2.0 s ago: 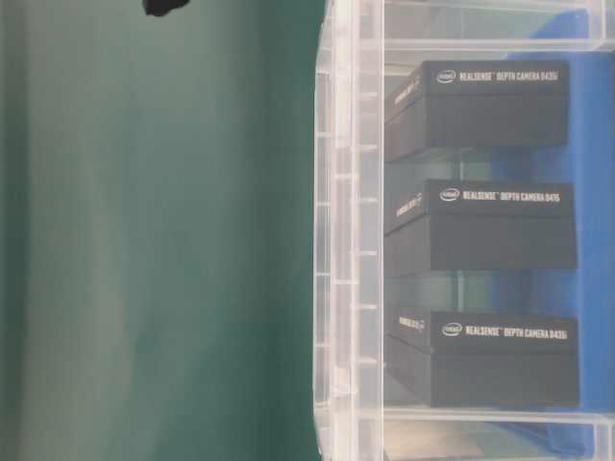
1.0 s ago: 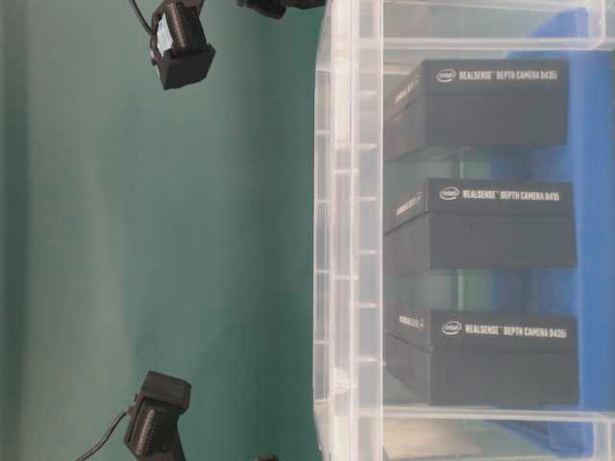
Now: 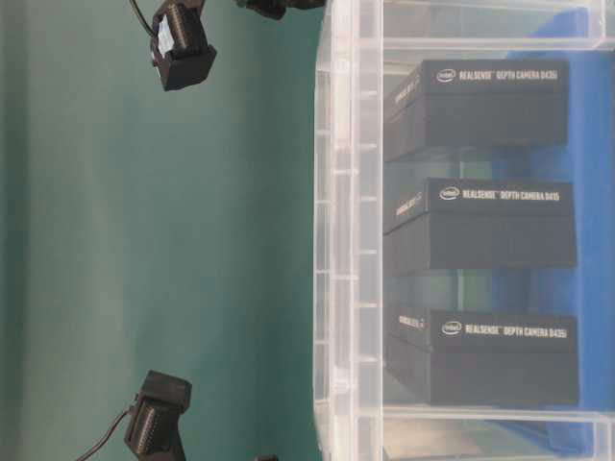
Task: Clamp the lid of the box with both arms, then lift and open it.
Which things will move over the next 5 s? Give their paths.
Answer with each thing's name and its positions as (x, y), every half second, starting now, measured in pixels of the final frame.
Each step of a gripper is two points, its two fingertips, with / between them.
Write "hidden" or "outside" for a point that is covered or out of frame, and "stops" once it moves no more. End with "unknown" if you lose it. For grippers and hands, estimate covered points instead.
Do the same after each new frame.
clear plastic lid: (335, 232) (335, 232) (320, 232) (293, 231) (268, 231) (253, 232) (244, 233) (241, 233) (240, 235) (257, 235) (295, 234)

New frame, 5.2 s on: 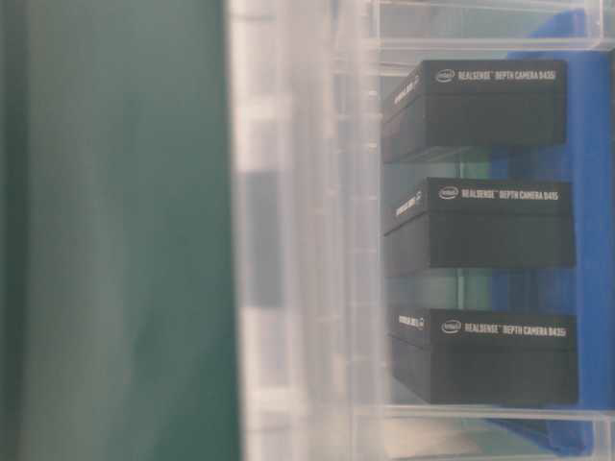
clear plastic lid: (312, 233) (501, 235) (603, 233) hidden hidden hidden hidden hidden hidden hidden hidden

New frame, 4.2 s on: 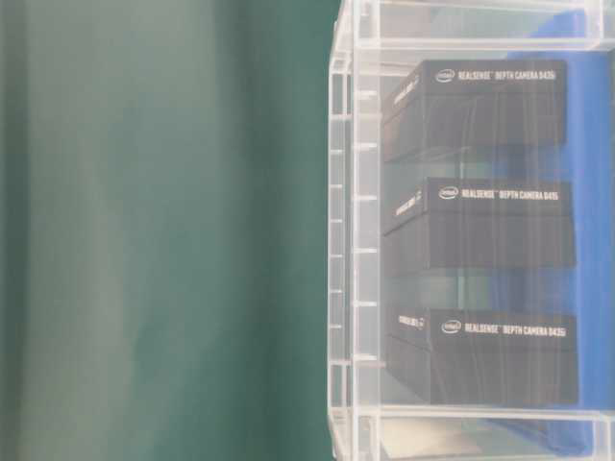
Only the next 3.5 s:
left gripper: outside outside outside (121, 427)/(116, 423) (119, 428)/(113, 424) (99, 446)/(92, 440) (92, 453)/(85, 446) (93, 452)/(86, 446)
right gripper: outside outside outside (191, 56)/(197, 52) (191, 57)/(197, 53) (168, 60)/(176, 54) (159, 61)/(168, 55) (158, 60)/(168, 54)

